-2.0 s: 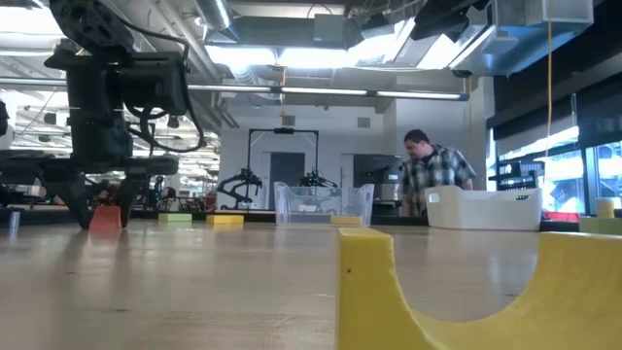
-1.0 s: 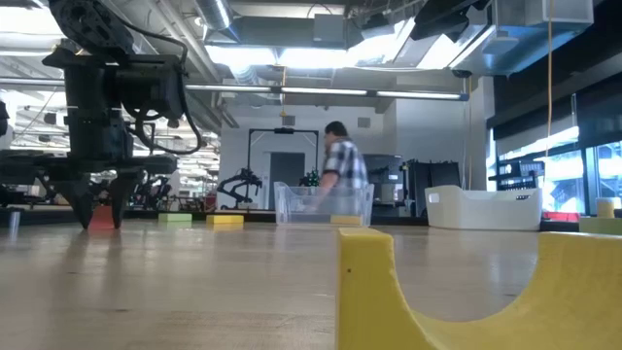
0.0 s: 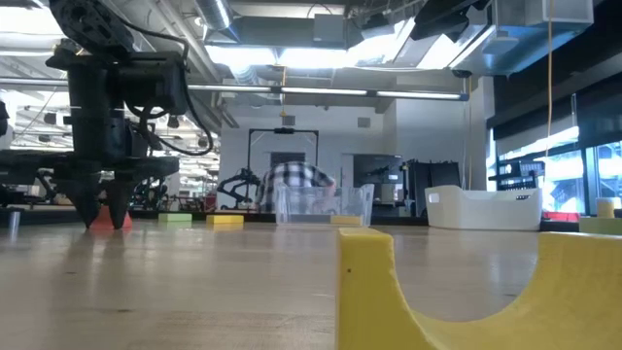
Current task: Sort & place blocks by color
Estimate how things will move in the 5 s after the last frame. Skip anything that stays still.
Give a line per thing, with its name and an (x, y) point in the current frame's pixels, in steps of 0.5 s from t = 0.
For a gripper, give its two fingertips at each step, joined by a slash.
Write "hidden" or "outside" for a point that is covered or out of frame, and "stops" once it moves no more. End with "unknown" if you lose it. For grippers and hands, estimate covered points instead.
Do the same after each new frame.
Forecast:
red block: (110, 219) (164, 186) (232, 115) (268, 54) (285, 28) (290, 21) (295, 16) stops
robot's left gripper: (94, 230)/(113, 231) (154, 197)/(166, 196) (223, 121)/(225, 112) (254, 69)/(254, 51) (275, 42)/(274, 21) (277, 38)/(275, 15) (285, 29)/(283, 6) (290, 24)/(288, 0) (287, 26)/(286, 2) stops
robot's right gripper: (416, 26)/(412, 39) (416, 26)/(411, 39) (416, 26)/(411, 39) (403, 12)/(396, 24) (351, 46)/(341, 47) (322, 26)/(315, 24) (315, 9)/(309, 8) (308, 11)/(302, 8) (296, 16)/(291, 13) (293, 10)/(289, 8) (293, 10)/(290, 8)

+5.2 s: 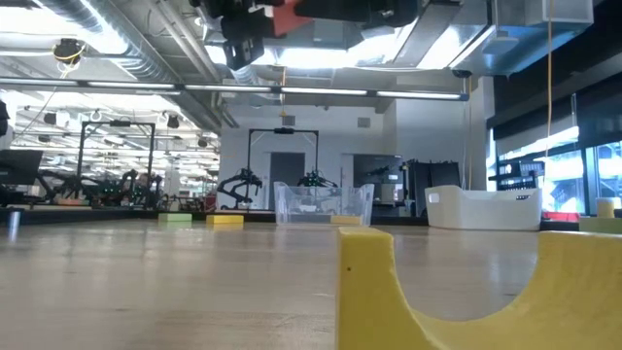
red block: (296, 14) (292, 35) (279, 55) (276, 59) (280, 57) (287, 51) (294, 46) (293, 47) (289, 50) stops
robot's left gripper: (286, 30)/(285, 8) (283, 50)/(283, 32) (267, 71)/(265, 57) (265, 74)/(263, 60) (266, 76)/(264, 64) (275, 70)/(273, 59) (284, 61)/(283, 50) (286, 59)/(284, 48) (278, 65)/(276, 54) stops
robot's right gripper: (293, 10)/(289, 8) (293, 16)/(292, 19) (297, 21)/(299, 33) (308, 52)/(312, 66) (305, 44)/(309, 63) (304, 40)/(307, 59) (300, 32)/(303, 52) (292, 50)/(295, 68) (284, 39)/(288, 58) (285, 39)/(288, 54) (285, 39)/(287, 52)

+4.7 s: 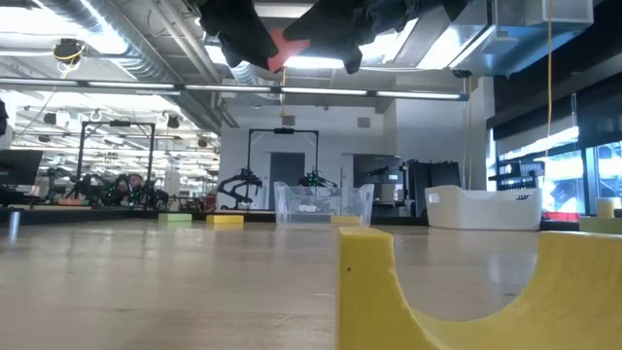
red block: (289, 50) (289, 50) (289, 48) (297, 40) (301, 39) (304, 40) (326, 48) (386, 94) (439, 138) (453, 172) hidden
robot's left gripper: (279, 65)/(277, 54) (279, 65)/(277, 53) (279, 66)/(278, 52) (282, 62)/(282, 48) (283, 66)/(282, 56) (277, 74)/(277, 65) (251, 98)/(251, 92) stops
robot's right gripper: (285, 40)/(287, 53) (285, 39)/(287, 52) (285, 37)/(287, 50) (295, 27)/(296, 41) (300, 26)/(301, 40) (300, 29)/(302, 43) (314, 32)/(316, 44) (387, 100)/(394, 103) (448, 134)/(457, 131) (445, 182)/(455, 181) (449, 201)/(460, 201)

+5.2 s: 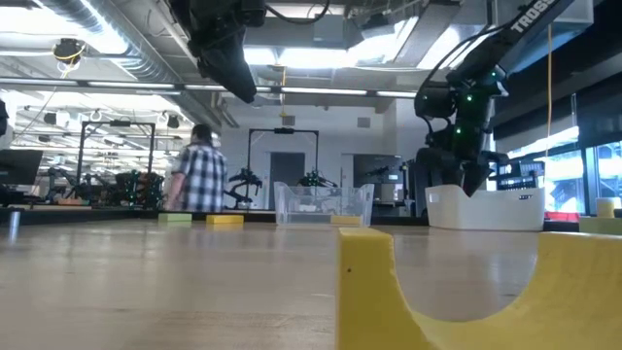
robot's left gripper: (252, 99)/(255, 93) (235, 118)/(245, 113) (212, 139)/(224, 135) (202, 148)/(213, 145) (227, 159)/(238, 153) (227, 159)/(238, 154) (217, 175)/(233, 169) (210, 203)/(230, 199) (213, 202)/(230, 201) (211, 205)/(228, 205) (209, 207)/(225, 209)
robot's right gripper: (447, 201)/(462, 200) (429, 162)/(443, 162) (389, 77)/(396, 83) (386, 48)/(384, 61) stops

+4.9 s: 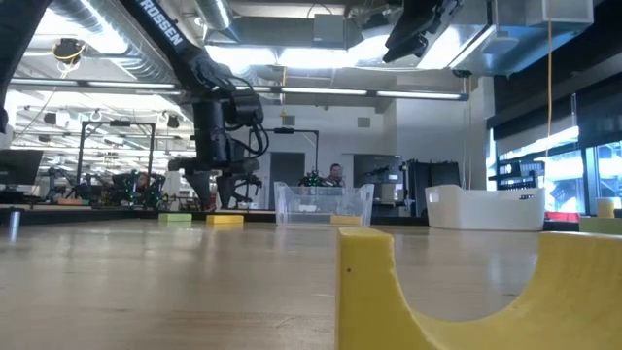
yellow rectangular block: (224, 220) (224, 220) (226, 220) (228, 220) (229, 220) (230, 220) (234, 220) (242, 183) (277, 144) (310, 162) (315, 188)
robot's left gripper: (211, 206)/(227, 207) (209, 208)/(225, 211) (212, 218)/(227, 222) (219, 217)/(235, 220) (221, 215)/(236, 218) (222, 221)/(238, 224) (227, 223)/(234, 224) (235, 188)/(242, 188) (268, 133)/(274, 132) (310, 167)/(316, 167) (311, 188)/(316, 188)

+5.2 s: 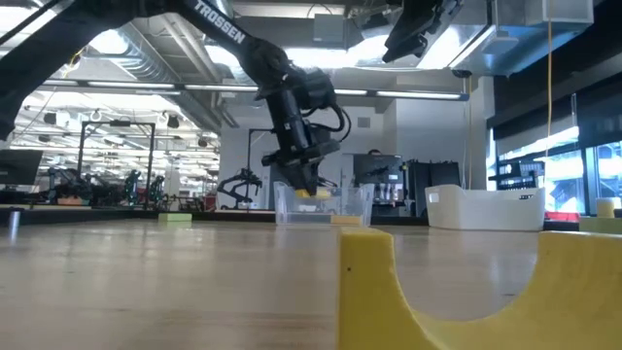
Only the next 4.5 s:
yellow rectangular block: (313, 193) (312, 195) (310, 197) (307, 197) (305, 203) (301, 217) stops
robot's left gripper: (307, 194)/(314, 193) (308, 195)/(315, 194) (303, 197)/(311, 196) (301, 197)/(308, 196) (297, 196)/(305, 196) (297, 197)/(307, 195) (292, 174)/(299, 166) (266, 93)/(271, 86) (213, 31)/(213, 17) (180, 25)/(177, 11)
robot's right gripper: (385, 48)/(383, 62) (385, 48)/(383, 61) (385, 48)/(383, 61) (385, 48)/(383, 61) (385, 48)/(383, 61) (385, 48)/(383, 61) (385, 48)/(383, 61) (381, 46)/(380, 59) (394, 13)/(381, 33) (421, 29)/(412, 50)

